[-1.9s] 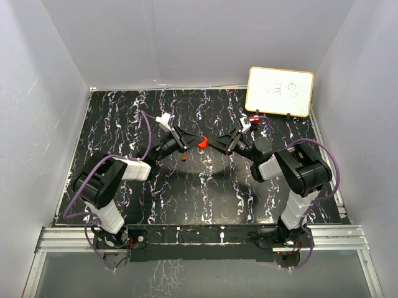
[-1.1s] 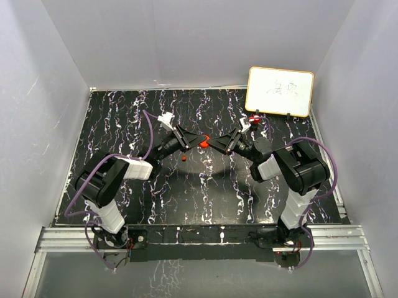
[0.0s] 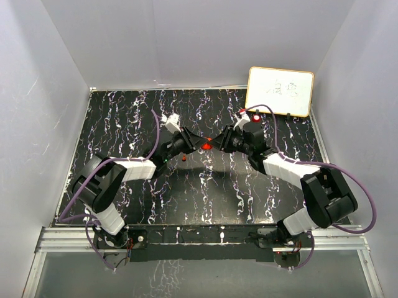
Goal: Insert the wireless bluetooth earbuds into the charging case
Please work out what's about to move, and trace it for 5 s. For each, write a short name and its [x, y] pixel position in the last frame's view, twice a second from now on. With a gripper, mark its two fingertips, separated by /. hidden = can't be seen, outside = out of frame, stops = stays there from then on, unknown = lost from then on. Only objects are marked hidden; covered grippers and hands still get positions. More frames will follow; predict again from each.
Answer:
red charging case: [206, 144] [207, 145] [207, 146] [206, 148] [209, 142] [212, 138] [210, 137] [211, 141] [212, 146] hidden hidden
robot's left gripper: [206, 141]/[208, 140] [206, 142]/[208, 141] [204, 143]/[209, 141] [205, 144]/[210, 142] [201, 146]/[208, 143] [199, 147]/[207, 144] [193, 146]/[200, 142] [194, 143]/[201, 138] [192, 142]/[200, 137] [179, 143]/[190, 138] [166, 144]/[178, 137]
robot's right gripper: [209, 143]/[211, 143] [209, 144]/[212, 144] [208, 146]/[212, 145] [208, 146]/[212, 146] [212, 142]/[216, 141] [213, 138]/[217, 137] [210, 136]/[213, 136] [207, 137]/[210, 137] [213, 145]/[216, 144] [212, 152]/[216, 150] [208, 160]/[211, 157]

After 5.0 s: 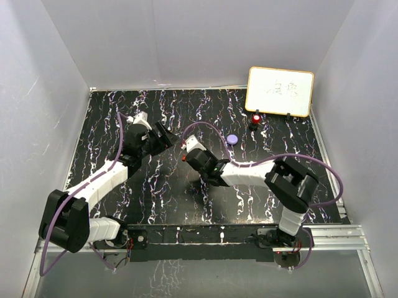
red charging case: hidden hidden hidden [201, 166] [201, 166] [198, 166] [197, 166] [197, 166] hidden [188, 169] [188, 169]
robot's left gripper: [166, 144]/[178, 137] [156, 143]/[168, 135] [154, 145]/[166, 137] [152, 149]/[164, 141] [157, 149]/[168, 142] [157, 153]/[169, 145] [157, 153]/[169, 146] [158, 153]/[169, 146] [158, 154]/[169, 146] [158, 155]/[169, 148] [161, 159]/[172, 152]
robot's right gripper: [208, 160]/[211, 157] [204, 161]/[207, 158] [193, 170]/[200, 164] [194, 152]/[206, 147] [196, 161]/[206, 158] [194, 168]/[204, 166] [191, 169]/[201, 166] [196, 167]/[207, 162] [189, 169]/[200, 164] [185, 172]/[195, 167] [192, 171]/[202, 163]

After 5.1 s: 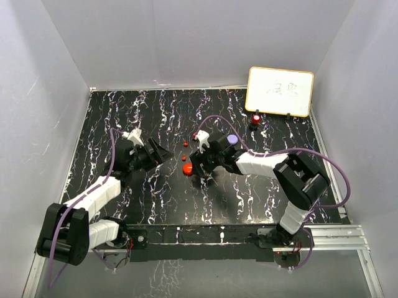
red charging case: [188, 169] [188, 169] [188, 169] [187, 168] [186, 166] [184, 164] [182, 163] [181, 163] [181, 163] [182, 160] [181, 157]
robot's left gripper: [162, 160]/[173, 154] [165, 165]/[177, 157] [165, 166]/[177, 158] [167, 167]/[177, 159] [174, 165]/[180, 158] [178, 164]/[182, 160] [179, 165]/[183, 161] [181, 163]/[182, 162] [180, 163]/[181, 162] [179, 159]/[181, 157] [180, 156]/[181, 155]
robot's right gripper: [192, 172]/[202, 163] [188, 175]/[196, 164] [186, 173]/[191, 165] [192, 177]/[197, 169] [187, 170]/[192, 161] [182, 170]/[187, 161] [179, 169]/[183, 160] [179, 169]/[183, 160] [178, 169]/[187, 154] [186, 155]/[198, 144] [186, 157]/[199, 149]

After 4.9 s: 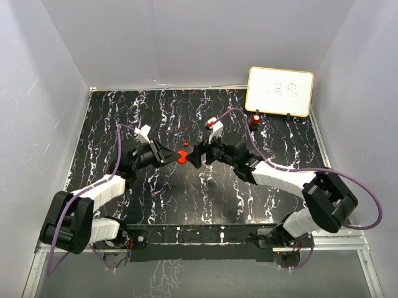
red charging case: [182, 157] [181, 156] [182, 154] [181, 154] [180, 153] [180, 153] [171, 149] [167, 146] [167, 146] [165, 145] [162, 146]
robot's left gripper: [180, 156]/[181, 155] [180, 155]/[181, 154] [180, 152]/[181, 151] [180, 153]/[181, 151] [179, 151]/[180, 150] [178, 151]/[180, 150] [168, 147]/[169, 145] [165, 145]/[166, 143] [165, 145]/[166, 143] [163, 144]/[164, 142] [160, 145]/[160, 143]
robot's right gripper: [186, 157]/[199, 148] [185, 159]/[198, 151] [184, 161]/[197, 153] [184, 159]/[198, 152] [181, 157]/[195, 149] [182, 156]/[195, 149] [186, 148]/[200, 142] [188, 152]/[201, 146] [187, 153]/[200, 148] [185, 154]/[195, 150] [183, 160]/[192, 156]

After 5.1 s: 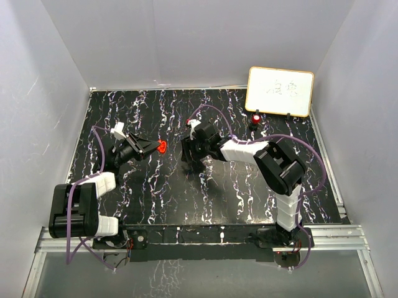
robot's right gripper: [182, 160]/[191, 156] [177, 163]/[185, 159] [173, 164]/[182, 161] [181, 158]/[190, 152] [181, 163]/[189, 156] [180, 163]/[186, 155] [181, 160]/[185, 154] [181, 159]/[184, 155] [181, 157]/[183, 155] [182, 154]/[184, 152] [185, 147]/[187, 145]

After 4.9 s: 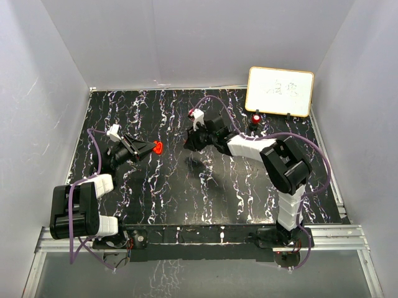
red charging case: [158, 148] [163, 149] [168, 148] [173, 147] [177, 147] [180, 147] [182, 147] stops
robot's left gripper: [155, 146]/[156, 144] [159, 147]/[160, 145] [167, 147]/[167, 145] [172, 146]/[172, 144] [176, 146]/[176, 144] [180, 145]/[180, 143] [181, 145]/[181, 143] stops
robot's right gripper: [184, 147]/[186, 145] [184, 138]/[186, 137] [183, 134]/[185, 133] [183, 134]/[184, 132] [184, 137]/[185, 134] [184, 139]/[185, 136] [183, 141]/[184, 139] stops

